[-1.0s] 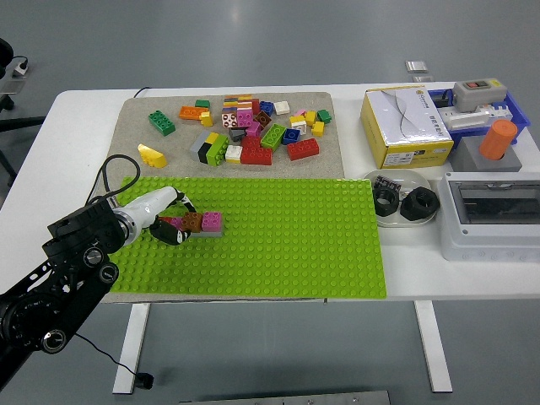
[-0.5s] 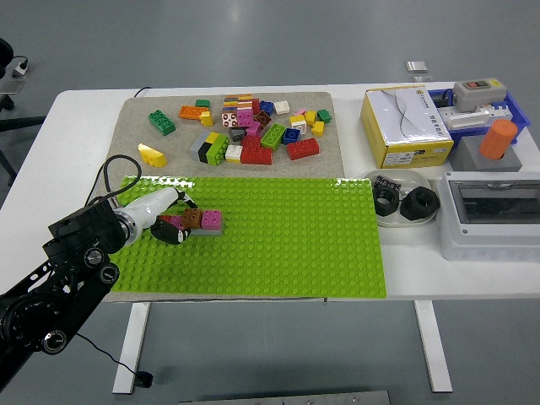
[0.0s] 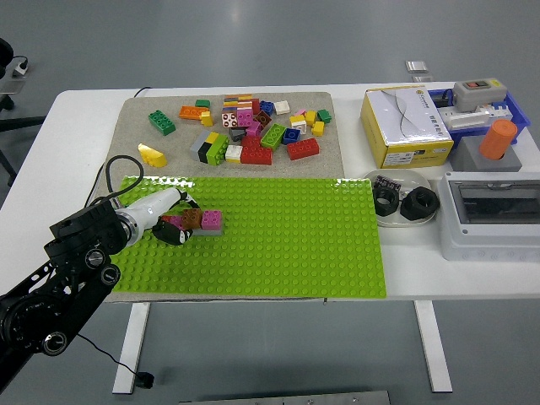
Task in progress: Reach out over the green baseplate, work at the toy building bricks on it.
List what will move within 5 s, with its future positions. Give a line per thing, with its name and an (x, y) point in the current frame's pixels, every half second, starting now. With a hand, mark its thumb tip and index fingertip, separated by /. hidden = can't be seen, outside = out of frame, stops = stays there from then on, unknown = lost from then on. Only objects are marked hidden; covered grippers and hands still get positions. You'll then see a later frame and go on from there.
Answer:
white and black robot hand: (191, 232)/(198, 208) (190, 233)/(197, 207) (186, 231)/(196, 200) (184, 233)/(193, 204) (184, 241)/(193, 214) (189, 243)/(197, 217) (187, 242)/(197, 218) (183, 237)/(192, 213) (164, 209)/(172, 188) (120, 204)/(131, 189) (101, 210)/(114, 193)

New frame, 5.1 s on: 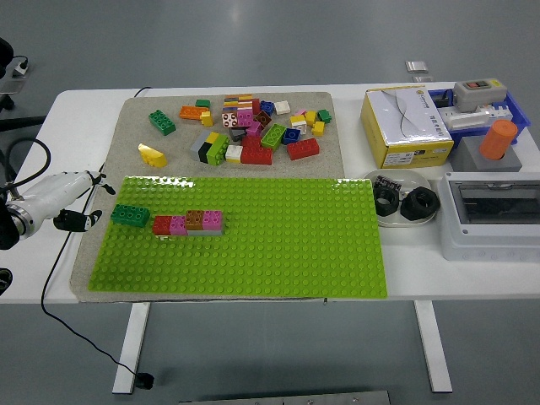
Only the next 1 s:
white and black robot hand: (101, 213)/(114, 194) (106, 229)/(121, 196) (119, 227)/(135, 193)

